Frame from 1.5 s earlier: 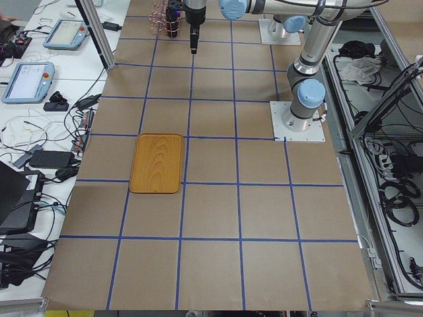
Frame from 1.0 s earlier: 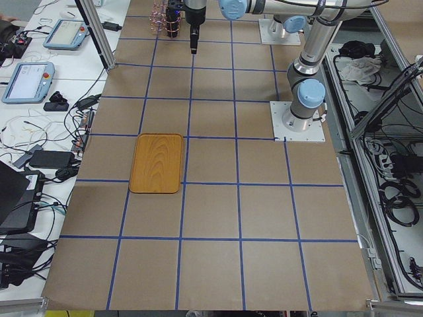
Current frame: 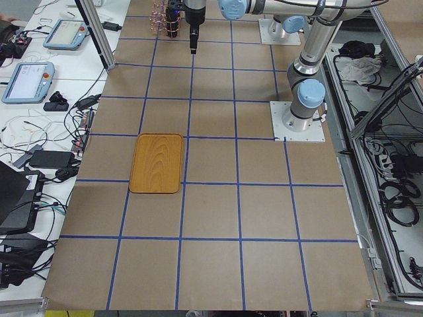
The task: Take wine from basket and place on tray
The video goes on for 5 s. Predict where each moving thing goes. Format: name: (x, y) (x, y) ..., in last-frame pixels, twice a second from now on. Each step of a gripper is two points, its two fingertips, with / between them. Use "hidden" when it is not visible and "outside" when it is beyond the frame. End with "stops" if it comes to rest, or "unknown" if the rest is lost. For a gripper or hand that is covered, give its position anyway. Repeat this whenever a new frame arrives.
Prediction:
robot's left gripper: (194, 54)/(195, 40) (194, 54)/(195, 40) (194, 55)/(195, 41) (194, 55)/(195, 41) (193, 55)/(195, 41) (193, 55)/(194, 41) (193, 55)/(194, 41) (193, 55)/(194, 41) (193, 55)/(194, 41) (193, 56)/(193, 42) (191, 63)/(191, 48)
robot's right gripper: outside outside outside outside outside outside outside outside outside outside (207, 20)/(209, 16)

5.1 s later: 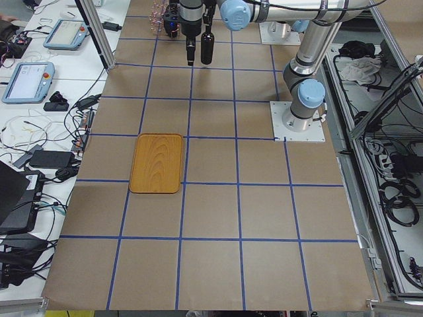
dark wine bottle: (207, 46) (209, 50) (211, 55) stops
robot's left gripper: (191, 65)/(191, 50) (189, 71)/(189, 56) (189, 72)/(189, 57) (191, 72)/(191, 56) (194, 71)/(194, 56) (191, 67)/(191, 52) (195, 44)/(198, 31) (204, 36)/(206, 23) (210, 38)/(212, 26) (210, 41)/(213, 29) (209, 43)/(212, 32)
robot's right gripper: (208, 27)/(210, 23) (213, 35)/(215, 32) (214, 38)/(216, 34) (212, 40)/(216, 33) (206, 32)/(211, 22) (201, 5)/outside outside outside outside stops

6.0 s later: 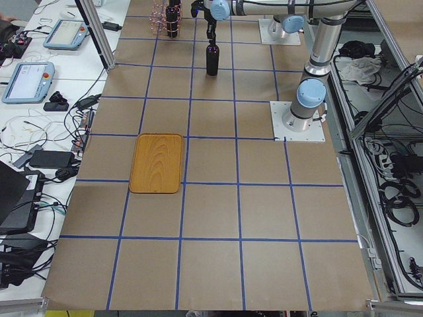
dark wine bottle: (212, 57) (207, 56) (191, 72) (175, 90) (167, 108) (159, 126) (153, 142) (153, 143) stops
robot's left gripper: (211, 43)/(213, 39) (206, 41)/(208, 37) (189, 49)/(191, 44) (169, 77)/(171, 72) (154, 106)/(157, 100) (148, 123)/(151, 117) (148, 130)/(151, 124) (148, 132)/(150, 126) (148, 132)/(151, 126) (147, 134)/(152, 122) (153, 120)/(159, 103)

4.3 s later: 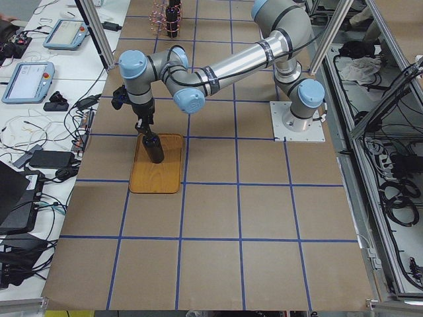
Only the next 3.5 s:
robot's left gripper: (148, 132)/(151, 126) (148, 129)/(155, 111) (161, 98)/(167, 82) (177, 64)/(179, 50) (189, 52)/(189, 39) (198, 51)/(199, 38) stops

